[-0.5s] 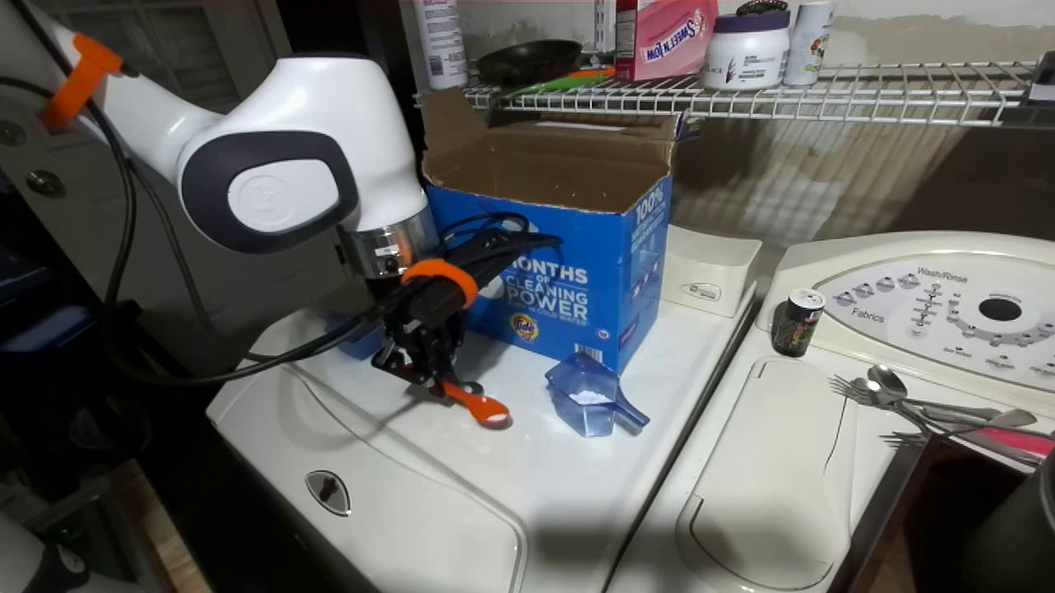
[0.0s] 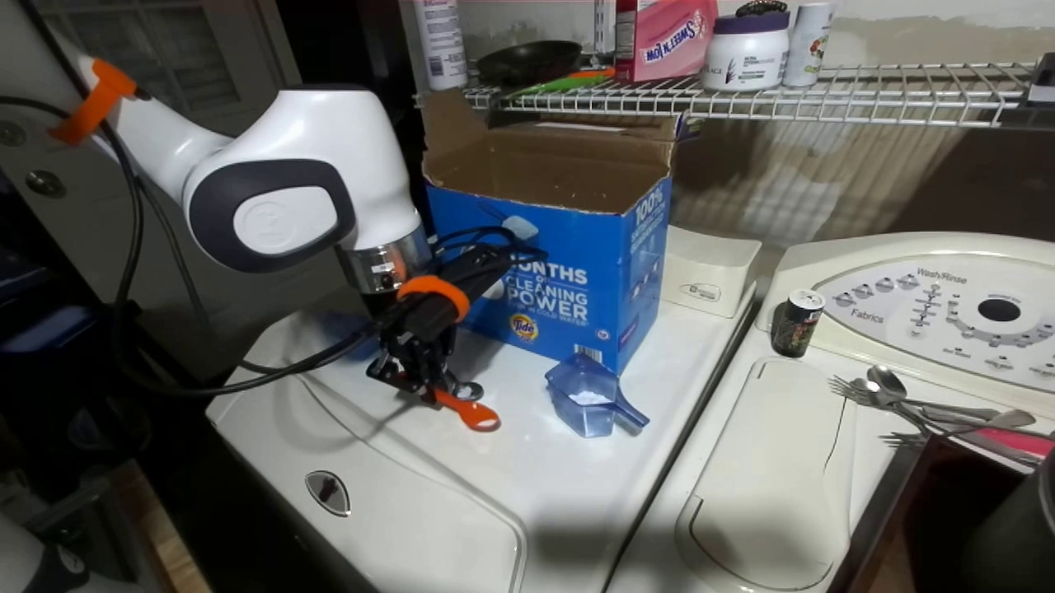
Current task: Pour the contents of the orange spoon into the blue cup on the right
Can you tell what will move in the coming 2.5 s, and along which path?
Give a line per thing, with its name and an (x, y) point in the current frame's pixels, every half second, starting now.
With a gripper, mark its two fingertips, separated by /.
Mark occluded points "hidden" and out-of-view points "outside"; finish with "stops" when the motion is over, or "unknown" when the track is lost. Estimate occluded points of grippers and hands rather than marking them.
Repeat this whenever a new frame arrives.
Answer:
gripper: (441, 392)/(432, 402) (438, 398)/(429, 407) (435, 403)/(427, 413) (440, 398)/(419, 421) (454, 381)/(412, 426) (460, 358)/(417, 407)

